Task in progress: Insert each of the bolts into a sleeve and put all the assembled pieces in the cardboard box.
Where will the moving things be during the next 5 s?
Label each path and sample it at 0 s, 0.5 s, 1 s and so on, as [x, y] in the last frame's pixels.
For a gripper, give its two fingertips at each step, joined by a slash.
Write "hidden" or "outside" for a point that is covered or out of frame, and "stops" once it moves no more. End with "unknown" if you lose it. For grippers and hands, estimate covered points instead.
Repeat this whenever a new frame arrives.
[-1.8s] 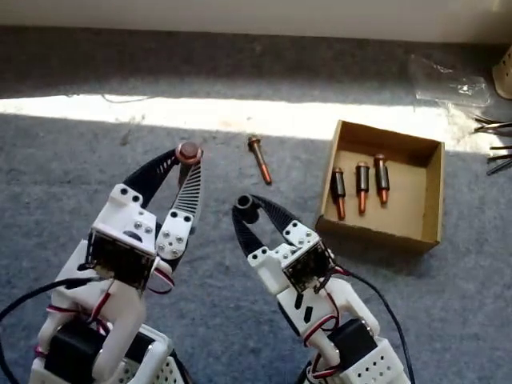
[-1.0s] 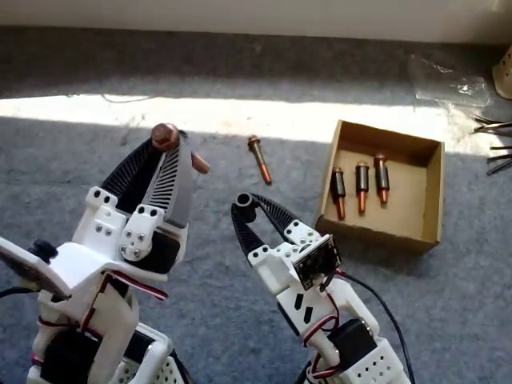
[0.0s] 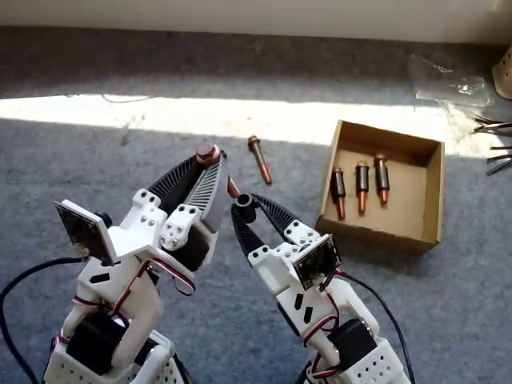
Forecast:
copper hex bolt: [221, 173] [224, 177] [230, 180] [240, 186] [237, 188] [235, 191] [237, 199] [246, 207] [255, 206] [272, 200] [288, 194]
black sleeve: [246, 208] [247, 209] [247, 210] [248, 211] [247, 212] [245, 213] [245, 213] [247, 210] [256, 206] [272, 200] [288, 194]
left gripper: [202, 155]/[221, 154] [206, 159]/[226, 158] [214, 162]/[233, 162] [228, 168]/[247, 172] [223, 170]/[241, 171] [220, 174]/[237, 173] [222, 184]/[240, 185] [232, 190]/[252, 194] [224, 185]/[247, 191] [201, 179]/[216, 183] [177, 172]/[185, 174]
right gripper: [234, 206]/[254, 196] [234, 208]/[254, 197] [235, 210]/[254, 198] [235, 210]/[254, 199] [234, 211]/[253, 200] [233, 212]/[251, 200] [233, 212]/[252, 201] [238, 210]/[257, 200] [247, 205]/[266, 196] [262, 197]/[282, 189] [278, 188]/[298, 182]

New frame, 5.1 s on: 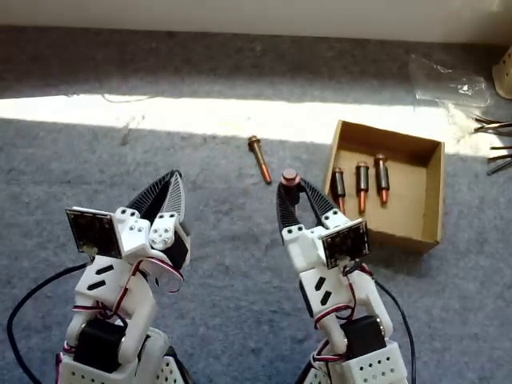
copper hex bolt: [291, 193] [329, 199] hidden hidden hidden hidden hidden hidden hidden hidden [348, 191]
black sleeve: [291, 193] [329, 199] hidden hidden hidden hidden hidden hidden hidden hidden [350, 184]
left gripper: [173, 171]/[178, 173] [166, 193]/[171, 195] [151, 197]/[156, 198] [134, 196]/[138, 197] [135, 194]/[140, 195] [136, 192]/[141, 193] [138, 190]/[142, 191] [138, 190]/[142, 191] [123, 190]/[127, 191] [119, 198]/[123, 199] [121, 202]/[125, 202]
right gripper: [281, 186]/[301, 181] [317, 194]/[339, 191] [343, 185]/[363, 182] [366, 170]/[384, 168] [359, 174]/[378, 173] [353, 178]/[371, 177] [348, 179]/[367, 179] [348, 172]/[371, 172] [331, 158]/[351, 154] [322, 156]/[342, 150] [286, 181]/[304, 173]

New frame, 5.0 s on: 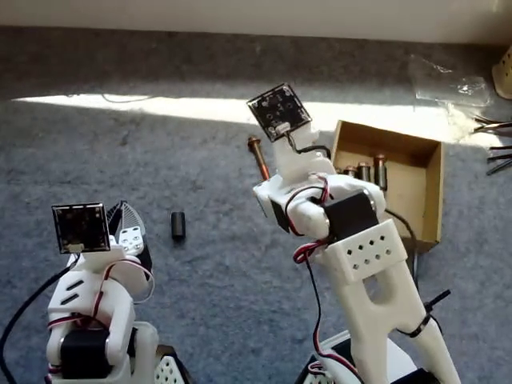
left gripper: [121, 202]/[125, 202] [90, 206]/[95, 207] [85, 209]/[90, 209] [73, 219]/[78, 220] [61, 226]/[66, 226] stops
right gripper: [286, 181]/[304, 173] [273, 182]/[291, 174] [233, 180]/[251, 173] [194, 187]/[213, 182] [181, 202]/[202, 197] [170, 220]/[194, 220] [170, 226]/[194, 226] [169, 219]/[194, 219] [168, 225]/[196, 227] [168, 227]/[194, 228] [168, 228]/[191, 229]

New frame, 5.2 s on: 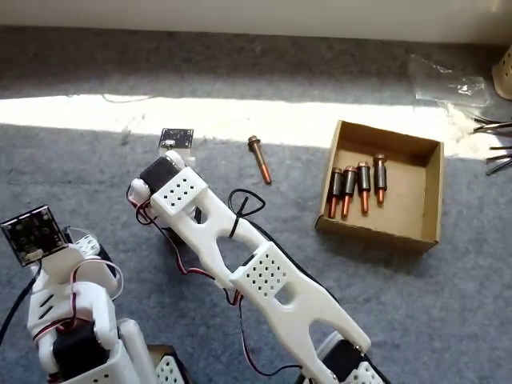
black sleeve: [178, 226] [179, 227] [182, 220] [187, 210] hidden hidden hidden [284, 213] [294, 212] [310, 220] [321, 220]
left gripper: [64, 228]/[69, 228] [66, 228]/[71, 228] [67, 229]/[72, 229] [67, 229]/[72, 229] [67, 229]/[72, 229] [67, 229]/[72, 229] [67, 229]/[72, 229] [81, 217]/[85, 218] [106, 198]/[111, 198] [148, 186]/[153, 186] [159, 182]/[164, 183]
right gripper: [168, 229]/[190, 229] [169, 229]/[189, 226] [173, 222]/[191, 216] [193, 194]/[211, 185] [233, 163]/[251, 153] [268, 171]/[287, 161] [291, 196]/[310, 186] [278, 213]/[298, 204] [282, 214]/[304, 208] [299, 221]/[322, 217] [310, 220]/[332, 218]

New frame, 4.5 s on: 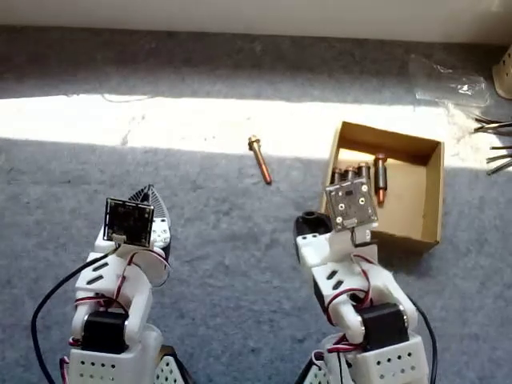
black sleeve: [310, 220] [321, 220] [332, 221] [331, 221] [329, 221] [328, 222] stops
left gripper: [148, 186]/[153, 186] [159, 182]/[164, 183] [170, 178]/[176, 179] [200, 170]/[207, 171] [229, 162]/[239, 163] [255, 157]/[267, 157] [259, 159]/[275, 157] [254, 159]/[275, 153] [250, 160]/[274, 151] [250, 162]/[274, 152] [251, 165]/[271, 157]
right gripper: [299, 221]/[322, 217] [310, 220]/[332, 218] [321, 219]/[343, 218] [319, 220]/[342, 219] [317, 220]/[340, 220] [316, 221]/[339, 221] stops

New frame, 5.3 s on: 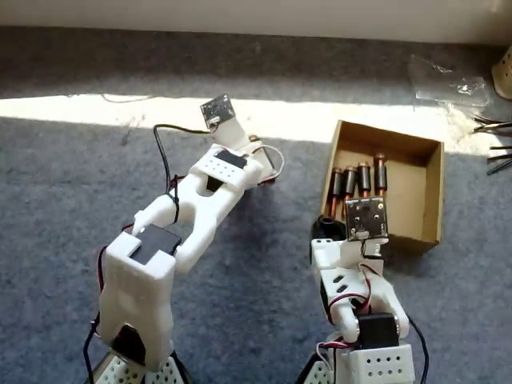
copper hex bolt: [262, 159] [265, 159] [266, 158] hidden hidden hidden hidden hidden hidden [225, 223] [224, 227]
left gripper: [252, 168]/[270, 160] [256, 165]/[272, 158] [260, 165]/[275, 158] [267, 165]/[281, 160] [263, 162]/[277, 155] [265, 162]/[279, 155] [265, 164]/[279, 157] [253, 182]/[267, 178] [234, 211]/[249, 210] [220, 228]/[242, 230] [218, 227]/[249, 231]

